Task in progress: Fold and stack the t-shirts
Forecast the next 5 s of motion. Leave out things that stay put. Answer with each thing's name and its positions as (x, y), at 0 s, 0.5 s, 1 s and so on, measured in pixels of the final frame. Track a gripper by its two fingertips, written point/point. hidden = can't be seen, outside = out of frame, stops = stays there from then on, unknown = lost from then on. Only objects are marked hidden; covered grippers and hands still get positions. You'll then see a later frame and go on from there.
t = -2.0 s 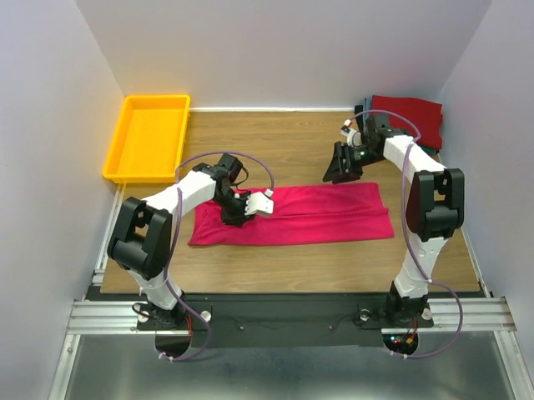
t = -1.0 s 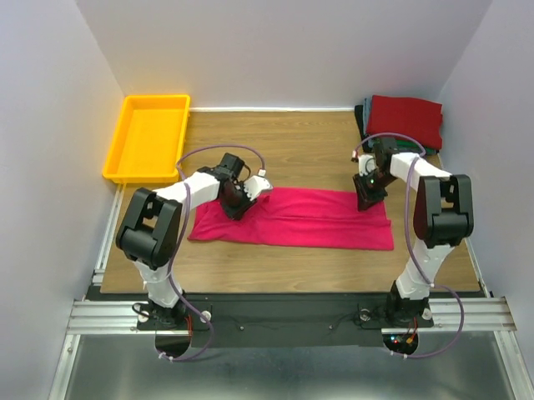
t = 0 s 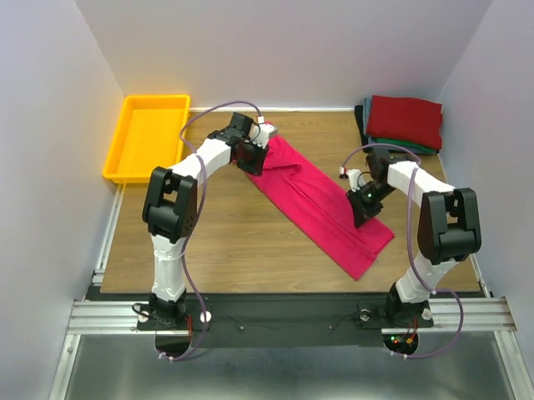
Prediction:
pink t-shirt: (313, 203) (305, 202) (292, 193) (291, 201) (286, 195) (283, 188) stops
robot's left gripper: (258, 172)/(261, 174) (252, 156)/(255, 157) (245, 144)/(251, 146) (256, 166)/(260, 168) (257, 155)/(261, 157) (257, 142)/(263, 146) (245, 116)/(260, 126) (250, 230)/(251, 247) (268, 261)/(263, 278) (266, 263)/(261, 279) (265, 271)/(265, 271)
robot's right gripper: (356, 227)/(356, 227) (321, 248)/(322, 247) (310, 220)/(311, 219) (310, 254)/(311, 254) (298, 249)/(301, 247) (304, 243)/(307, 240) (300, 256)/(303, 254) (317, 242)/(320, 226) (325, 268)/(322, 250) (320, 264)/(318, 258) (318, 261)/(318, 261)

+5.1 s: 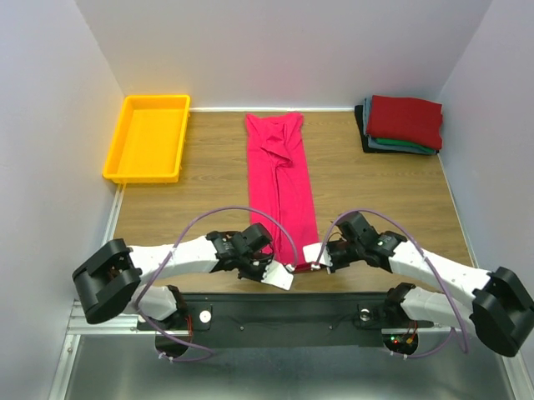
pink t-shirt: (281, 192) (279, 186) (279, 178) (279, 172) (278, 167) (278, 165) (278, 165) (278, 165) (278, 165) (277, 166) (277, 173)
robot's left gripper: (262, 273)/(262, 273) (259, 246)/(259, 246) (258, 218)/(258, 218) (260, 186)/(260, 186) (258, 171)/(258, 171) (258, 163)/(257, 169) (243, 142)/(247, 149) (250, 196)/(254, 207) (255, 204)/(257, 216) (257, 210)/(257, 213) (258, 217)/(258, 217)
robot's right gripper: (318, 261)/(318, 261) (314, 248)/(314, 248) (314, 221)/(314, 221) (308, 192)/(308, 192) (304, 176)/(304, 176) (304, 171)/(304, 171) (313, 156)/(317, 150) (308, 204)/(311, 196) (309, 213)/(311, 204) (309, 208)/(309, 208) (312, 207)/(312, 207)

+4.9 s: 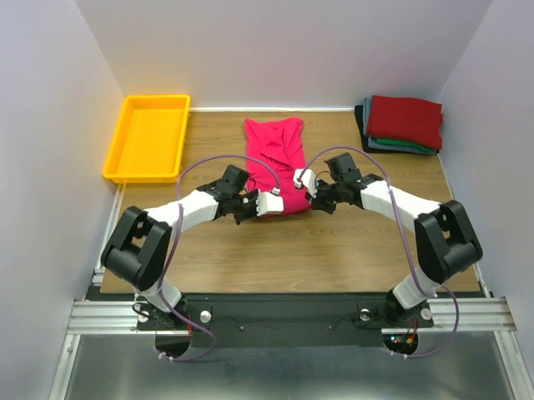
pink t-shirt: (276, 168) (281, 194) (286, 221) (286, 222) (287, 240) stops
robot's left gripper: (257, 215)/(257, 215) (264, 241)/(264, 241) (262, 232)/(262, 232) (259, 207)/(259, 207) (255, 225)/(256, 227) (270, 208)/(271, 221) (281, 218)/(281, 229) (282, 228)/(282, 230) (281, 223)/(281, 232) (283, 217)/(283, 226) (283, 223)/(283, 223)
robot's right gripper: (311, 208)/(311, 208) (320, 222)/(320, 222) (318, 215)/(318, 215) (314, 209)/(314, 209) (315, 232)/(316, 229) (297, 191)/(301, 187) (287, 199)/(290, 196) (283, 209)/(286, 208) stops

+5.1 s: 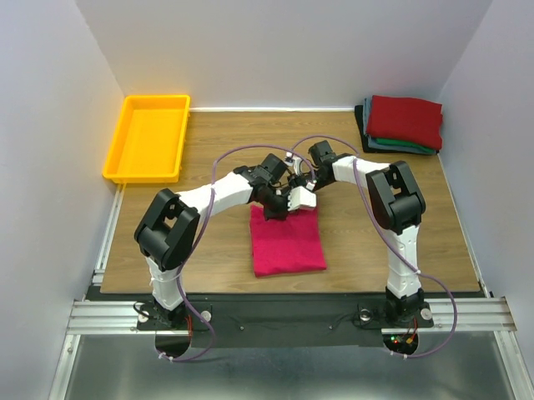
pink t-shirt: (286, 239) (286, 233) (281, 225) (281, 228) (281, 231) (282, 230) (281, 228) (282, 228) stops
robot's left gripper: (285, 220)/(285, 220) (287, 204)/(287, 204) (283, 196)/(283, 196) (283, 207)/(283, 207) (287, 213)/(287, 213) (289, 199)/(289, 199) (285, 200)/(285, 200) (275, 172)/(276, 182) (263, 197)/(264, 205) (263, 200)/(263, 205) (261, 199)/(261, 199)
robot's right gripper: (284, 212)/(286, 211) (284, 213)/(285, 212) (284, 203)/(287, 201) (286, 197)/(286, 197) (282, 211)/(282, 211) (282, 211)/(282, 211) (287, 206)/(288, 206) (315, 182)/(321, 180) (308, 205)/(312, 202) (311, 212)/(314, 210) (312, 207)/(312, 207)

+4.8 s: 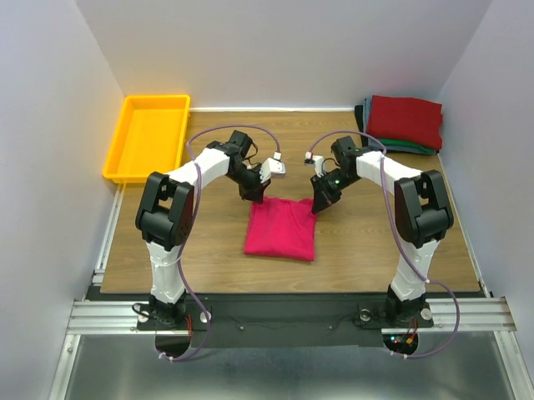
pink t-shirt: (282, 227) (282, 219) (281, 210) (279, 203) stops
robot's left gripper: (262, 202)/(262, 202) (262, 185)/(262, 185) (257, 187)/(257, 187) (231, 158)/(243, 172) (258, 165)/(269, 164) (262, 182)/(272, 175) (265, 173)/(273, 170) (265, 200)/(273, 194) (277, 201)/(283, 205) (262, 221)/(268, 217) (248, 171)/(262, 190)
robot's right gripper: (312, 212)/(312, 212) (313, 196)/(313, 196) (312, 192)/(312, 192) (306, 175)/(314, 171) (281, 171)/(289, 173) (285, 184)/(289, 186) (292, 178)/(295, 181) (293, 212)/(296, 214) (288, 206)/(291, 207) (296, 227)/(298, 229) (313, 199)/(322, 198)

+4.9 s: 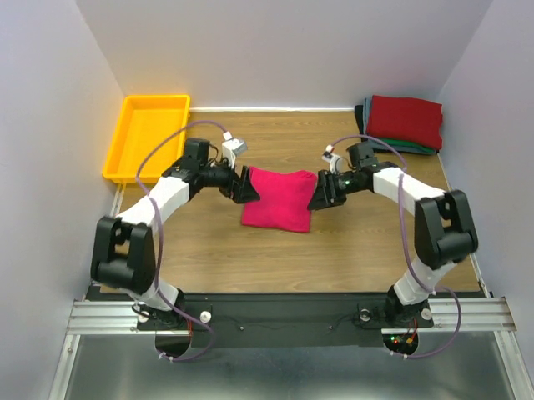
pink t-shirt: (279, 200) (279, 200) (279, 200) (279, 200) (280, 196) (288, 198) (294, 201) (300, 195) (322, 168) (356, 124) (363, 109)
robot's left gripper: (247, 187)/(260, 198) (270, 167)/(277, 196) (297, 224)/(294, 236) (300, 225)/(297, 233) (308, 219)/(308, 219) (320, 211)/(320, 211) (328, 203)/(328, 203) (324, 193)/(324, 197) (277, 160)/(286, 170) (266, 174)/(274, 185) (263, 177)/(271, 188)
robot's right gripper: (307, 208)/(314, 208) (322, 180)/(343, 173) (313, 206)/(332, 210) (318, 198)/(334, 208) (319, 200)/(333, 212) (317, 180)/(324, 196) (313, 176)/(317, 190) (312, 178)/(312, 178) (324, 147)/(324, 147) (357, 100)/(357, 100) (365, 80)/(365, 80)

